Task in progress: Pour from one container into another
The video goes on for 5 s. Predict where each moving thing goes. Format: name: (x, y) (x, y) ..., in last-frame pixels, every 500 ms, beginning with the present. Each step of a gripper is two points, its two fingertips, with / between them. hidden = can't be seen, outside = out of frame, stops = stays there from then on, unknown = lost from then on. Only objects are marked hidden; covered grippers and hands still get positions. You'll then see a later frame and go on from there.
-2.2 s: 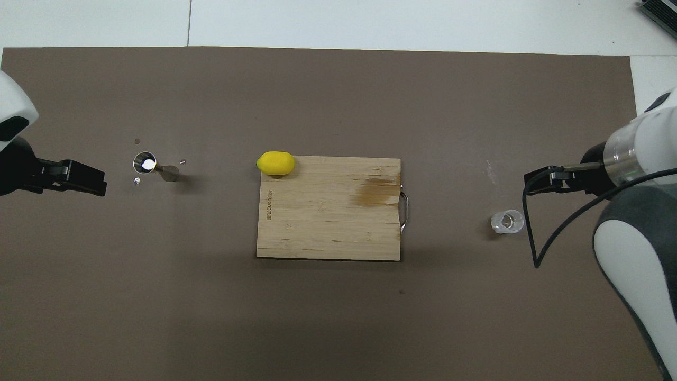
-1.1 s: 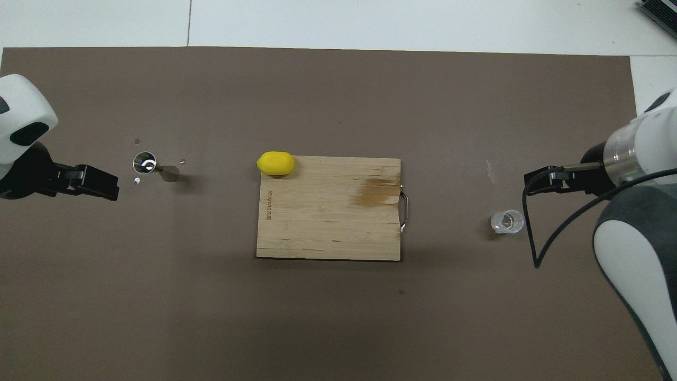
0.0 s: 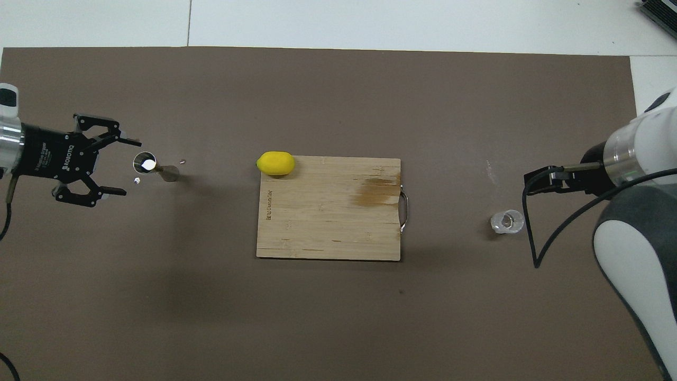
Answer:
steel jigger: (154, 166) (154, 166) (154, 166) (154, 166) (155, 166) (157, 166) (165, 164) (210, 147) (330, 158) (369, 172) (377, 179)
robot's left gripper: (134, 145)/(121, 191) (116, 139)/(127, 182) (124, 147)/(141, 182) (130, 148)/(147, 183) (138, 149)/(153, 180) (144, 154)/(153, 172) (152, 150)/(162, 169) (227, 129)/(235, 150) (326, 141)/(336, 162) (367, 160)/(377, 180) (378, 167)/(388, 187)

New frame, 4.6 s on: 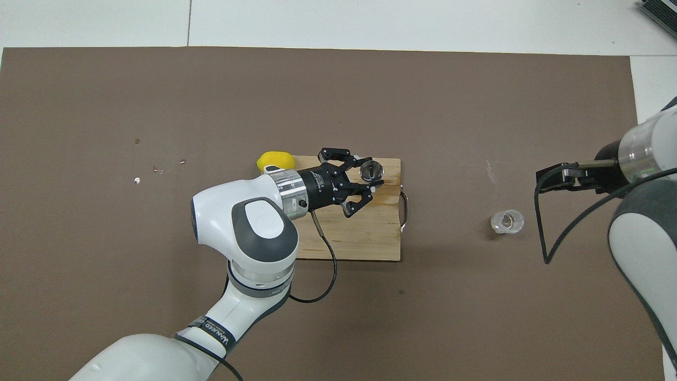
steel jigger: (371, 173) (378, 180) (381, 184) stops
small clear cup: (507, 222) (507, 222) (507, 222) (507, 222) (507, 222) (507, 222) (507, 222) (507, 222) (505, 220) (492, 205) (468, 185)
robot's left gripper: (369, 160)/(380, 180) (378, 168)/(388, 187) (378, 170)/(388, 191) (371, 159)/(389, 196) (365, 134)/(383, 177) (276, 76)/(294, 126) (199, 88)/(200, 137) (175, 132)/(145, 167) (143, 164)/(94, 173) (105, 184)/(47, 184) (94, 190)/(36, 191)
robot's right gripper: (596, 187)/(542, 187) (594, 192)/(540, 184) (592, 207)/(551, 177) (570, 218)/(551, 175) (560, 217)/(550, 177) (538, 224)/(531, 187) (519, 233)/(512, 198) (510, 237)/(503, 202) (503, 230)/(499, 211) (496, 220)/(492, 201) (458, 191)/(458, 170)

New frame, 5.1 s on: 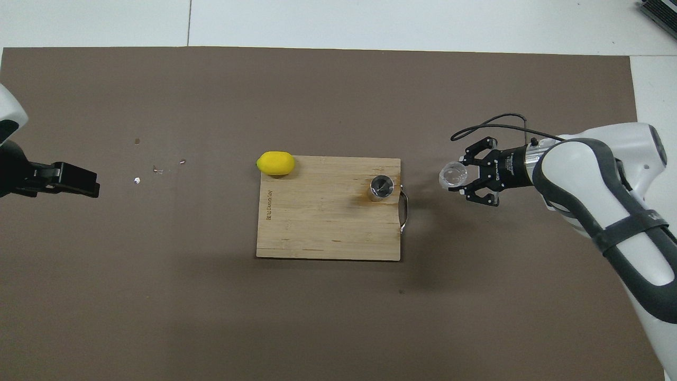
small clear cup: (453, 176) (417, 165) (399, 170) (404, 174) (399, 179) (396, 183) (393, 185) hidden hidden hidden hidden
robot's right gripper: (447, 188)/(446, 168) (419, 181)/(418, 159) (408, 184)/(405, 163) (417, 184)/(411, 163) (414, 187)/(407, 166) (414, 187)/(405, 166) (414, 185)/(404, 165) (419, 181)/(407, 161) (414, 182)/(402, 163) (416, 182)/(404, 162) (412, 187)/(402, 166)

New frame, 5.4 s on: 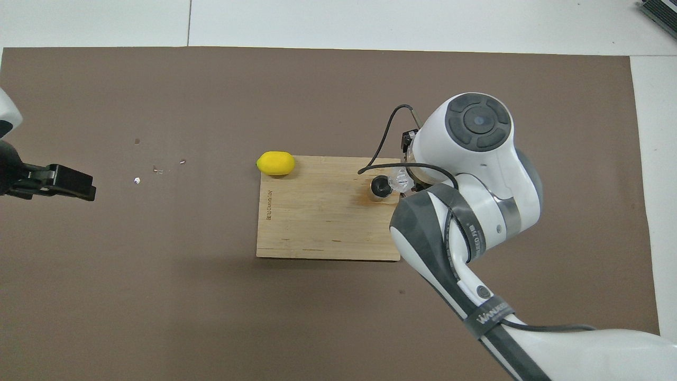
small clear cup: (402, 180) (429, 167) (469, 172) (505, 194) (506, 197) stops
robot's right gripper: (416, 187)/(408, 166) (436, 180)/(432, 159) (480, 190)/(476, 170) (504, 204)/(500, 185) (509, 211)/(504, 179) (535, 211)/(524, 174) (548, 219)/(521, 188) (538, 207)/(496, 198) (563, 175)/(513, 168) (589, 166)/(533, 158) (600, 176)/(542, 178)

